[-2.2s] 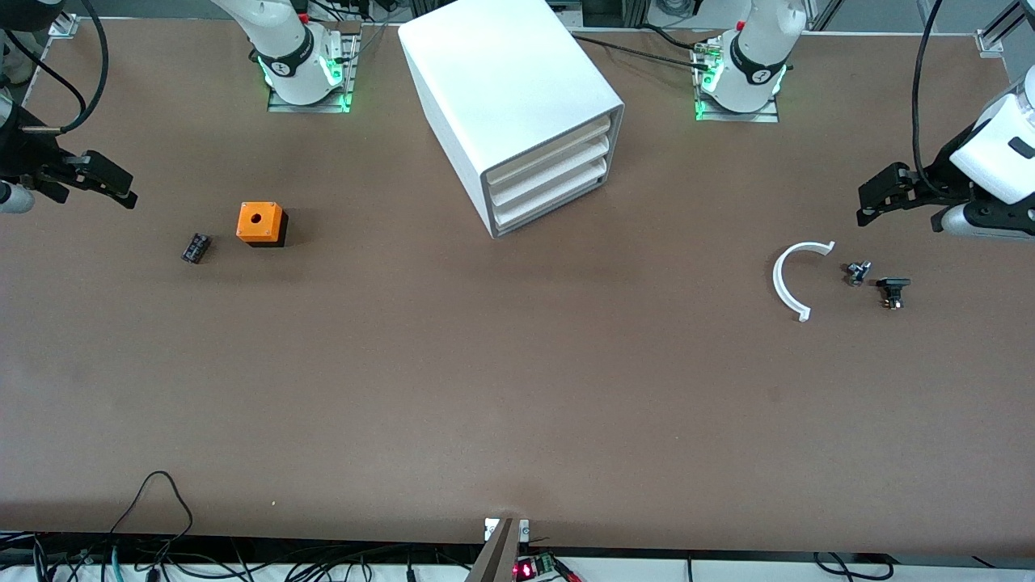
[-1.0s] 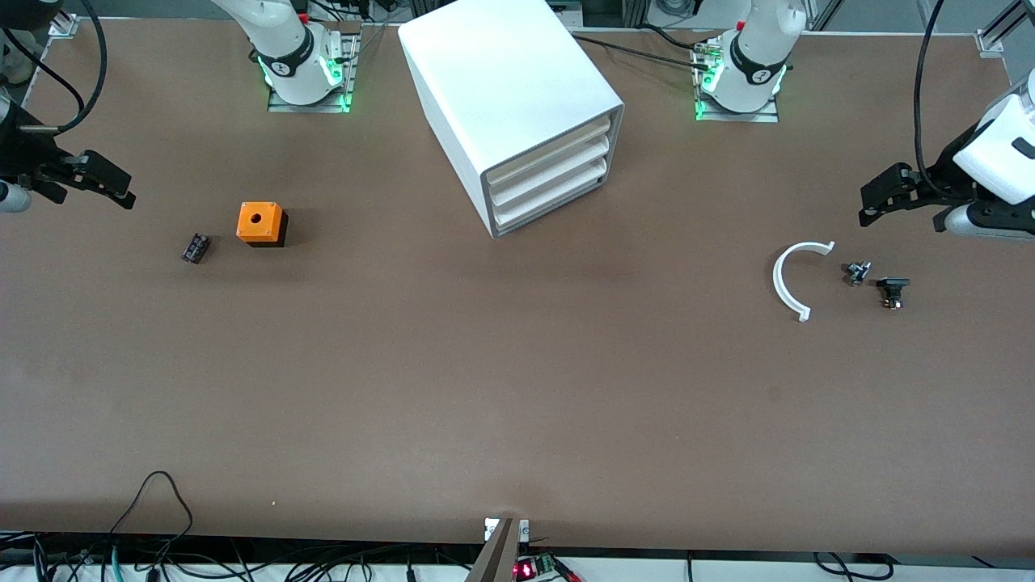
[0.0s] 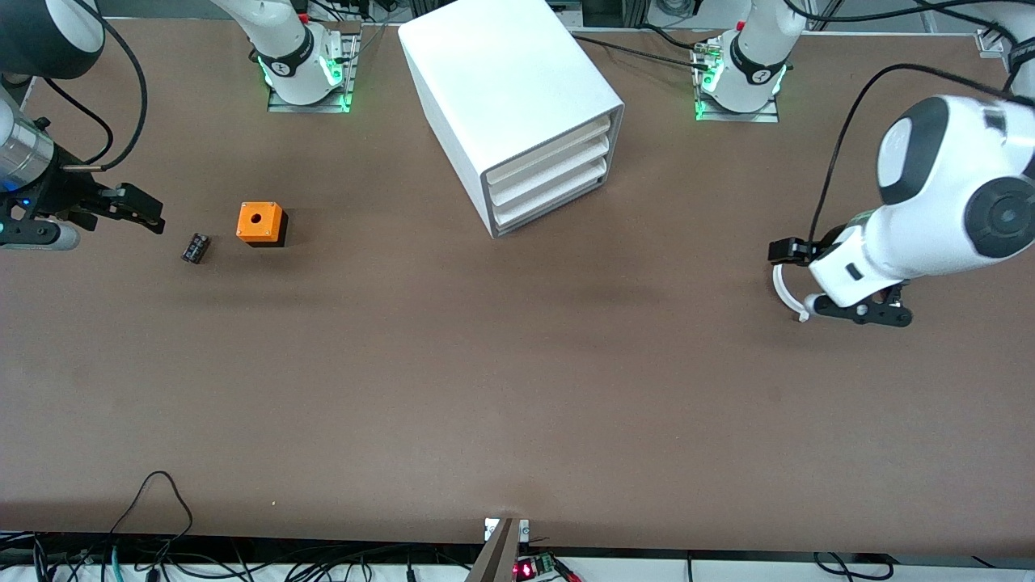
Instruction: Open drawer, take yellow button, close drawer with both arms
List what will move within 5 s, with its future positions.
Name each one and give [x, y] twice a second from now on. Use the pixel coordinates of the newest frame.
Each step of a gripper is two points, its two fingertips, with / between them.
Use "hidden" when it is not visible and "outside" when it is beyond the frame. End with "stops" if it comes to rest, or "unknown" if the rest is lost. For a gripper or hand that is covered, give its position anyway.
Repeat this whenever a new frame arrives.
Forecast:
white drawer: [529, 107] [529, 107] [529, 107] [529, 107] [529, 107] [552, 145] [574, 180] [581, 194] stops
robot's left gripper: [777, 258]/[832, 266] [693, 237]/[730, 250] [616, 194]/[637, 209] [568, 142]/[589, 162] [560, 133]/[574, 146] [572, 148]/[576, 152] [618, 211]/[621, 213] [626, 234]/[639, 242] [684, 274]/[706, 287] [771, 289]/[802, 306] [841, 268]/[893, 282]
robot's right gripper: [95, 225]/[158, 228] [104, 226]/[167, 228] [114, 227]/[177, 227] [124, 225]/[187, 225] [133, 232]/[195, 231] [158, 240]/[218, 236] [238, 267]/[295, 251] [347, 285]/[392, 245] [460, 279]/[481, 225] [529, 258]/[530, 206] [555, 246]/[548, 199]

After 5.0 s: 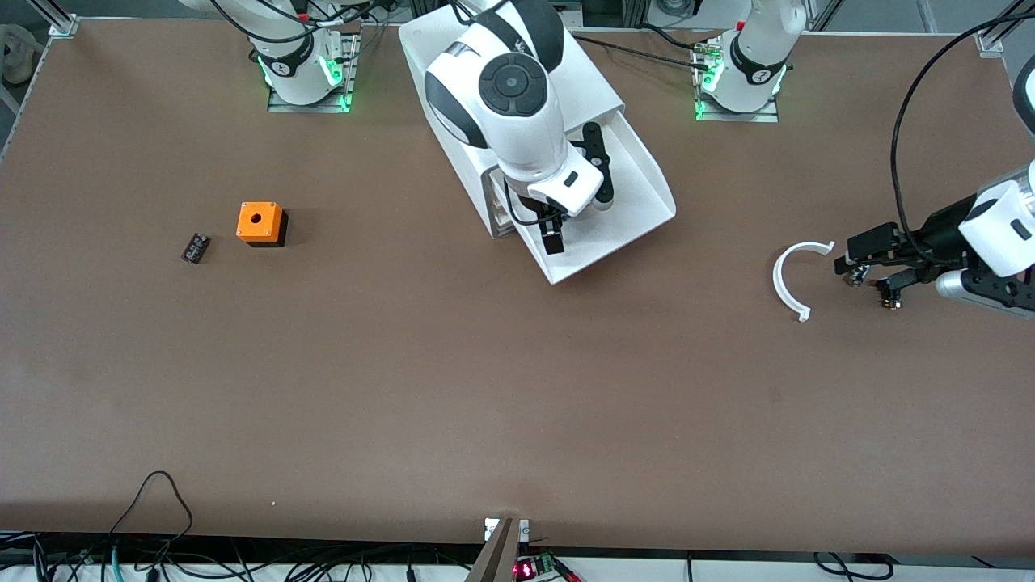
white drawer: [582, 196] [582, 196] [582, 196] [582, 196] [582, 196] [582, 196] [582, 196] [582, 196] [582, 196] [582, 196] [566, 177]
yellow push button with dark body: hidden hidden hidden hidden hidden [585, 207] [525, 255] [423, 323] [325, 348] [232, 352] [229, 331]
robot's left gripper: [839, 269]/[890, 283] [856, 255]/[918, 255] [879, 252]/[942, 244] [882, 252]/[946, 244] [882, 252]/[945, 244] [881, 252]/[945, 244] [850, 277]/[909, 268] [769, 295]/[822, 279] [684, 308]/[727, 287] [632, 291]/[670, 268] [587, 250]/[628, 233]
robot's right gripper: [555, 246]/[548, 198] [562, 243]/[553, 197] [564, 237]/[554, 192] [562, 228]/[556, 204] [564, 225]/[559, 205] [569, 221]/[567, 200] [510, 270]/[520, 249] [392, 317]/[413, 302] [284, 335]/[308, 330] [206, 333]/[228, 329] [205, 319]/[223, 310]

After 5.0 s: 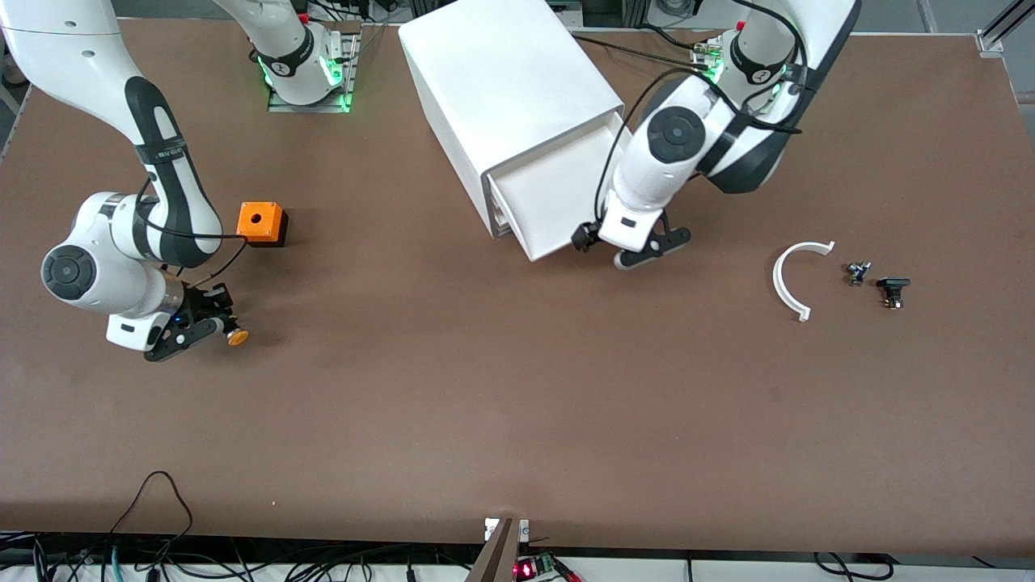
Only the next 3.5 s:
white drawer: [564, 175] [533, 116] [529, 107] stops
robot's left gripper: [583, 245]/[624, 228] [549, 200]/[592, 190] [546, 194]/[590, 185] [539, 180]/[583, 173] [583, 225]/[627, 211] [691, 282]/[739, 268] [796, 268]/[855, 262] [841, 242]/[908, 245]
robot's right gripper: [207, 318]/[225, 309] [195, 323]/[229, 305] [198, 329]/[245, 312] [214, 301]/[267, 299] [130, 277]/[195, 279] [25, 233]/[94, 247] [29, 181]/[99, 191] [27, 177]/[99, 183]

